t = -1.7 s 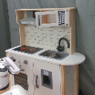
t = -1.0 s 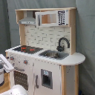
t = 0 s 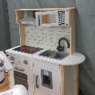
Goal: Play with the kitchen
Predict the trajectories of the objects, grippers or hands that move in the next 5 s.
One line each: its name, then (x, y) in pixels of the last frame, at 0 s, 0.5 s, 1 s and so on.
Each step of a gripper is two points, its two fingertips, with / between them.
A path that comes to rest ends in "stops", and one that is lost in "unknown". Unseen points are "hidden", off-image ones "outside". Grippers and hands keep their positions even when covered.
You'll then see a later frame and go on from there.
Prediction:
gripper: (9, 55)/(13, 62) (8, 56)/(12, 63) (9, 57)/(12, 65) (9, 58)/(12, 66) (9, 58)/(11, 66) (10, 57)/(12, 64) (11, 55)/(13, 63) (12, 56)/(12, 60) (12, 58)/(12, 58) stops

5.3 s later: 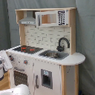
gripper: (12, 58)/(12, 58) (12, 58)/(12, 58) (12, 58)/(12, 58) (12, 58)/(12, 58) (12, 58)/(12, 58) (12, 58)/(12, 58) (12, 58)/(12, 58) (12, 58)/(12, 58) (9, 58)/(14, 58) (9, 58)/(14, 59) (8, 59)/(13, 60)

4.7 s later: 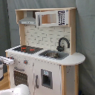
gripper: (9, 58)/(14, 59) (8, 59)/(12, 61) (7, 60)/(12, 62) (7, 59)/(12, 61) (6, 52)/(11, 55) (4, 45)/(9, 48) (3, 39)/(8, 43) (5, 32)/(8, 39) (6, 28)/(9, 35) (7, 26)/(10, 34) (9, 26)/(11, 35)

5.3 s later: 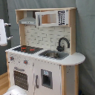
gripper: (11, 26)/(13, 35) (16, 26)/(17, 36) (22, 24)/(23, 35) (27, 21)/(28, 32) (31, 20)/(33, 30) (36, 18)/(38, 29) (40, 17)/(42, 28) (41, 19)/(42, 25) (42, 22)/(42, 22) (44, 21)/(44, 21) (44, 20)/(44, 20)

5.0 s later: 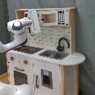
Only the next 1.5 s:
white toy microwave door: (52, 18) (52, 18) (54, 17) (54, 17)

